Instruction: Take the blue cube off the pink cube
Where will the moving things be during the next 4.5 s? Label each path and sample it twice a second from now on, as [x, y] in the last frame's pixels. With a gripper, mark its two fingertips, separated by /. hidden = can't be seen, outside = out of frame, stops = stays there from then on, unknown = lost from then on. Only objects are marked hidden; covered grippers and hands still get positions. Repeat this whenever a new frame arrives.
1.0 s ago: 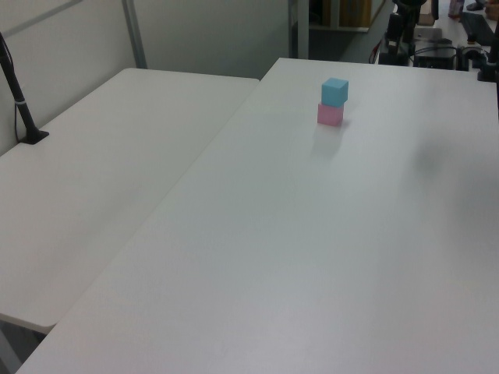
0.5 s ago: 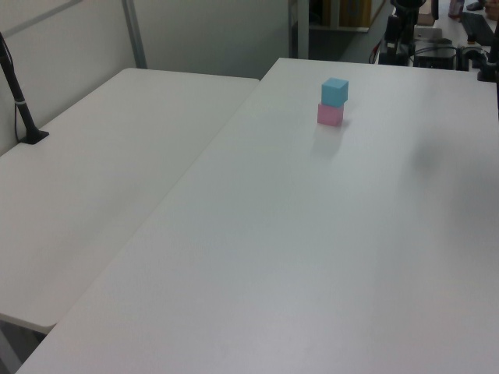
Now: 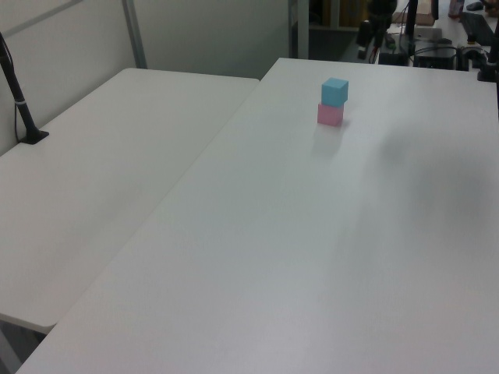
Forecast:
blue cube: [334, 93] [334, 93] [334, 93] [332, 81] [334, 88] [339, 160] [371, 222] [382, 245] [381, 245] [376, 241]
robot gripper: [361, 58]/[377, 48] [320, 82]/[338, 69] [321, 98]/[338, 86] [321, 86]/[337, 74] [323, 95]/[338, 82] [330, 170]/[337, 150] [361, 234]/[364, 211] [365, 257]/[366, 231] [365, 218]/[369, 194] [360, 129]/[371, 110]

